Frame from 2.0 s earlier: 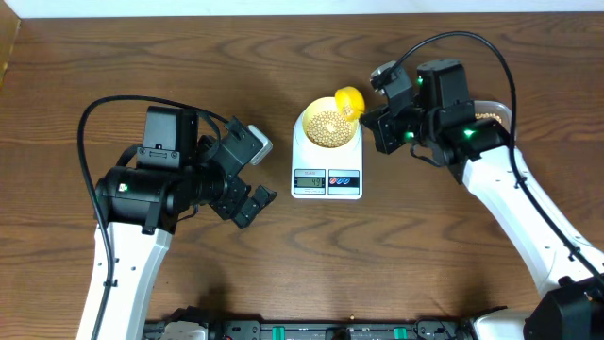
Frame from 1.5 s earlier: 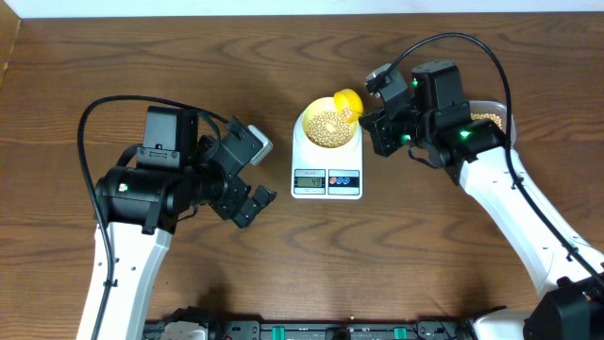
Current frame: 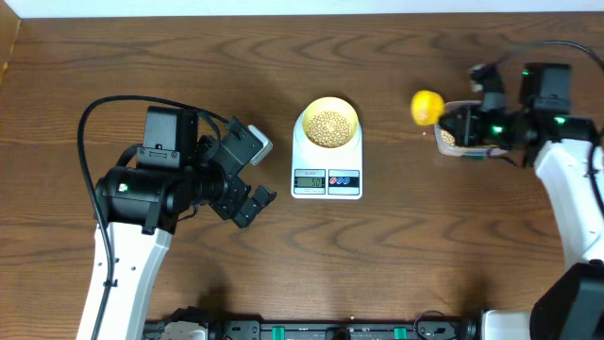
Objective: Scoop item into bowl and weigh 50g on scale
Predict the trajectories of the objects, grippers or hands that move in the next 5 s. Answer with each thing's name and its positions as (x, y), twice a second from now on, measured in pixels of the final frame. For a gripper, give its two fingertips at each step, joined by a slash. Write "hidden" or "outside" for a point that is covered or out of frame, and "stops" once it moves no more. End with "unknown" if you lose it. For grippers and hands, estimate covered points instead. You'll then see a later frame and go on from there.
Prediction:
yellow measuring scoop: (438, 113) (494, 118) hidden hidden (417, 253) (417, 260) (416, 269) (415, 279) stops
robot's right gripper: (442, 120)/(442, 120) (498, 132)/(498, 132) (515, 129)/(515, 129) (472, 175)/(472, 175) (419, 254)/(423, 256) (416, 261)/(450, 292) (457, 177)/(495, 205) (463, 180)/(503, 209) (487, 191)/(534, 218) (479, 205)/(524, 220) (475, 194)/(518, 204)

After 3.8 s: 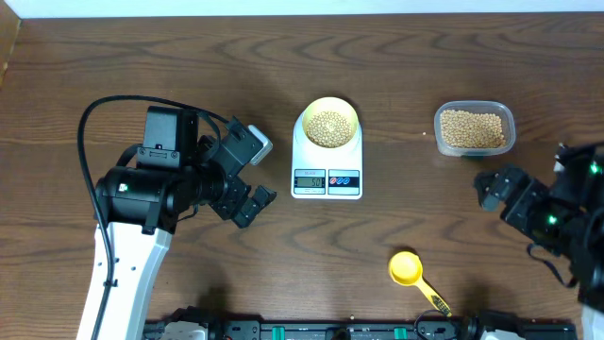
robot's right gripper: (479, 177)/(524, 205) (483, 203)/(529, 223) (477, 200)/(521, 211) (470, 187)/(511, 196) (456, 188)/(502, 190) (450, 191)/(500, 188) stops

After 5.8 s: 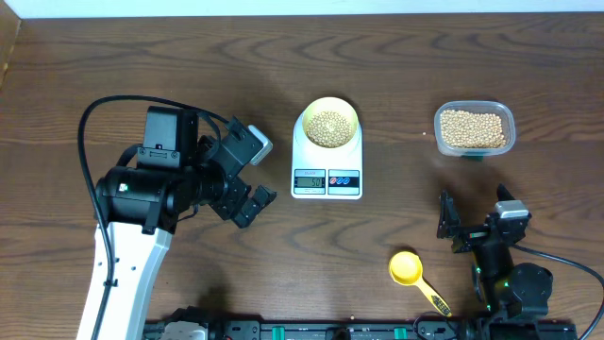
robot's left gripper: (237, 159)/(272, 196) (237, 159)/(272, 196) (237, 159)/(272, 196) (237, 159)/(272, 196) (237, 159)/(272, 196) (237, 159)/(272, 196) (237, 159)/(272, 196) (233, 197)/(269, 228) (212, 254)/(254, 296) (196, 297)/outside (195, 301)/outside

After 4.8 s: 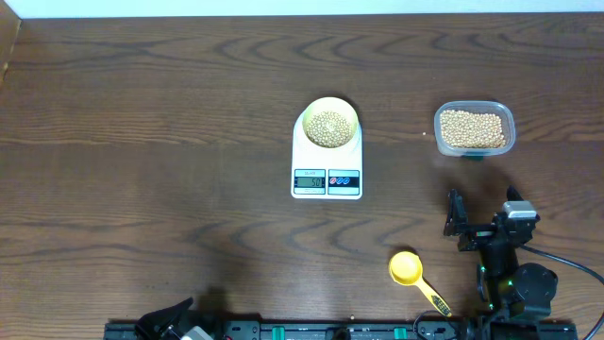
robot's left gripper: (195, 301)/outside (191, 312)/outside (184, 331)/outside (183, 330)/outside (174, 322)/outside (184, 237)/(243, 266) (197, 200)/(249, 224) (204, 194)/(253, 216) (199, 197)/(248, 213) (197, 201)/(245, 212) (182, 193)/(229, 193)

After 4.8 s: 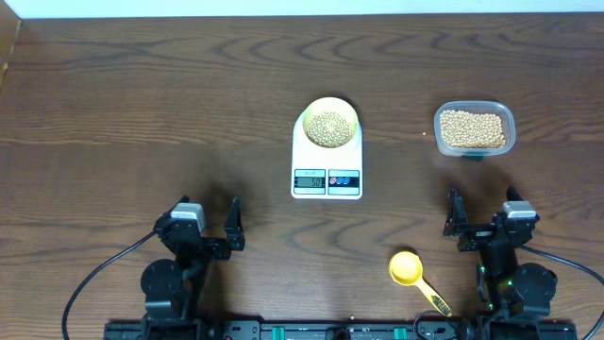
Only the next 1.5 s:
robot's left gripper: (188, 197)/(236, 200) (177, 193)/(225, 190) stops

